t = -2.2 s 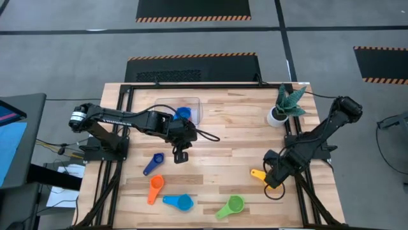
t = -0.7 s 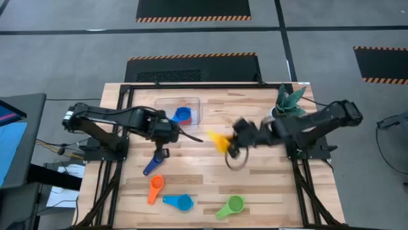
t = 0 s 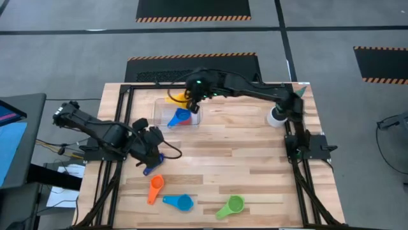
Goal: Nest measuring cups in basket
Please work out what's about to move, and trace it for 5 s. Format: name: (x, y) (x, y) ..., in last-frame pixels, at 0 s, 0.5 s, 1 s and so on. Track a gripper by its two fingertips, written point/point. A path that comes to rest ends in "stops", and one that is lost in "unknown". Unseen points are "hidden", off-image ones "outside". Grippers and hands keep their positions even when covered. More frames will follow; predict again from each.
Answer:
yellow measuring cup: (180, 100) (176, 108) (174, 111) (178, 116) (178, 116) stops
robot's left gripper: (160, 143)/(160, 143) (170, 147)/(170, 147) (174, 146)/(174, 146) (175, 148)/(175, 148) (176, 149)/(176, 149) (176, 149)/(176, 149) (175, 149)/(175, 149) (175, 150)/(175, 150) (175, 152)/(175, 152) (175, 152)/(175, 152) (172, 150)/(172, 150)
robot's right gripper: (186, 96)/(186, 95) (180, 103)/(180, 103) (177, 104)/(177, 104) (178, 108)/(178, 108) (179, 106)/(179, 106) (183, 106)/(183, 106) (187, 108)/(187, 108) (187, 110)/(188, 109) (185, 112)/(189, 109) (182, 117)/(187, 111) (209, 122)/(211, 114)

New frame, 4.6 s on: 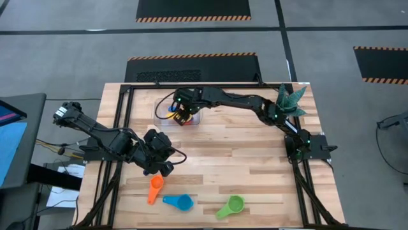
robot's left gripper: (175, 152)/(175, 152) (172, 150)/(172, 150) (172, 152)/(172, 152) (174, 120)/(174, 120) (176, 121)/(176, 121) (171, 123)/(171, 123) (172, 116)/(172, 116) (172, 114)/(172, 114) (172, 116)/(172, 116) (170, 115)/(170, 115) (176, 130)/(176, 130)
robot's right gripper: (180, 115)/(186, 109) (216, 125)/(218, 118) (249, 139)/(252, 133) (240, 156)/(242, 151) (239, 158)/(241, 154) (240, 158)/(241, 153) (239, 157)/(241, 153) stops

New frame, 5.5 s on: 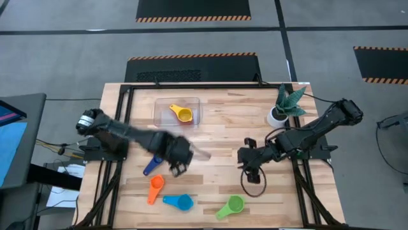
green measuring cup: (232, 206) (232, 206) (232, 206) (232, 206) (232, 206) (232, 206) (232, 206) (231, 206) (227, 205) (209, 184) (180, 127)
robot's left gripper: (177, 156)/(177, 156) (164, 184)/(164, 184) (160, 189)/(160, 189) (162, 188)/(162, 188) (162, 187)/(162, 187) (164, 186)/(164, 186) (164, 185)/(164, 185) (164, 185)/(164, 185) (163, 184)/(163, 184) (163, 184)/(163, 184) (160, 183)/(160, 183)
robot's right gripper: (238, 170)/(238, 165) (228, 204)/(226, 198) (231, 199)/(233, 193) (231, 193)/(233, 187) (234, 198)/(237, 186) (233, 197)/(235, 185) (234, 201)/(234, 189) (233, 205)/(233, 192) (232, 200)/(233, 193) (215, 178)/(215, 177) (181, 119)/(181, 119)

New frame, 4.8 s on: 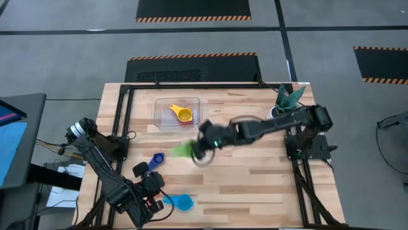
green measuring cup: (187, 149) (170, 93) (174, 97) (175, 107) (180, 111) stops
robot's right gripper: (191, 145)/(191, 145) (178, 96)/(179, 96) (184, 102)/(184, 102) (184, 112)/(184, 112) (189, 115)/(190, 115) (188, 114)/(190, 114) (187, 113)/(189, 114) (186, 114)/(188, 115) (187, 115)/(189, 116) (185, 114)/(190, 117) (179, 111)/(187, 116)

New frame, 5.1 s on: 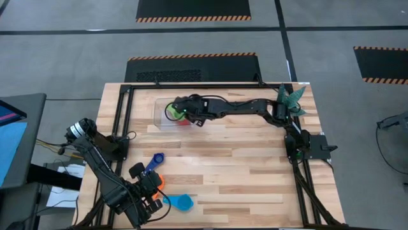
robot's left gripper: (159, 184)/(159, 184) (159, 184)/(159, 184) (151, 192)/(151, 192) (152, 191)/(152, 191) (160, 183)/(160, 183) (167, 175)/(167, 175) (175, 167)/(175, 167) (180, 165)/(180, 165) (179, 168)/(179, 168) (179, 168)/(179, 168) (187, 176)/(188, 179)
robot's right gripper: (177, 110)/(184, 115) (156, 107)/(162, 110) (173, 167)/(177, 165) (238, 188)/(237, 178) (247, 153)/(248, 142) (259, 121)/(267, 115) (255, 136)/(262, 130) (247, 141)/(253, 133) (234, 145)/(234, 136) (239, 151)/(237, 143) (238, 148)/(237, 142)

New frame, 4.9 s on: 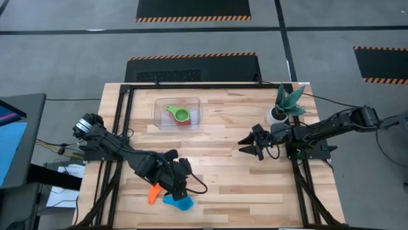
light blue measuring cup: (180, 202) hidden hidden hidden hidden (174, 107) (176, 110) (178, 112) stops
robot's left gripper: (187, 175)/(188, 177) (185, 184)/(185, 190) (182, 192)/(183, 198) (182, 194)/(182, 199) (183, 150)/(183, 150) (181, 106)/(181, 106) (184, 107)/(184, 107) (183, 109)/(183, 109) (182, 107)/(182, 110) (180, 133)/(182, 136) (153, 157)/(155, 160)

